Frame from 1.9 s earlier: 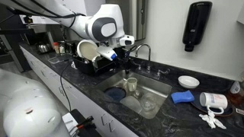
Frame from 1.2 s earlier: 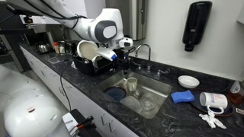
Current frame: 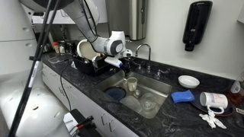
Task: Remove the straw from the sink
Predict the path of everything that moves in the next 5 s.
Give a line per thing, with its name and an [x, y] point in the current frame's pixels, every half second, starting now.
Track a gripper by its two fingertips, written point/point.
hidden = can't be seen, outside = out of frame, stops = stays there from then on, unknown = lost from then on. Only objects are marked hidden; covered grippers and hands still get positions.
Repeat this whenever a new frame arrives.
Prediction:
gripper: [126, 76]/[118, 72] [128, 79]/[120, 75] [127, 80]/[120, 76] [127, 80]/[120, 76] [126, 84]/[119, 80] [126, 88]/[119, 84] [126, 90]/[119, 86] [124, 90]/[117, 86] [124, 92]/[118, 88] [122, 91]/[119, 90] [121, 91]/[120, 90]

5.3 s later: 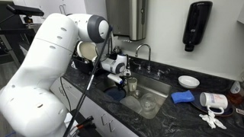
clear plastic straw: [124, 88] [123, 85] [124, 82] [125, 79] [128, 81] [131, 83] [136, 83] [137, 83] [141, 85] [148, 92] [157, 103]
gripper: [120, 90]/[119, 89] [120, 88]/[119, 87] [122, 85]/[121, 84] [122, 81]/[121, 80] [123, 81]/[123, 80] [127, 86]/[126, 86] [132, 86]/[132, 85] [132, 86]/[132, 85] [136, 87]/[136, 86] [143, 93]/[143, 92] [152, 103]/[153, 102]

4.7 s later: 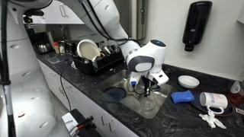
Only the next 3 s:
clear plastic straw: [151, 95] [160, 106] [172, 114] [179, 120] [184, 123] [186, 123] [186, 123]
gripper: [146, 96]/[146, 95] [155, 106]/[156, 105] [166, 113]/[167, 111] [173, 118]/[174, 117] [176, 121]/[178, 118] [176, 123]/[180, 113] [174, 119]/[179, 106]

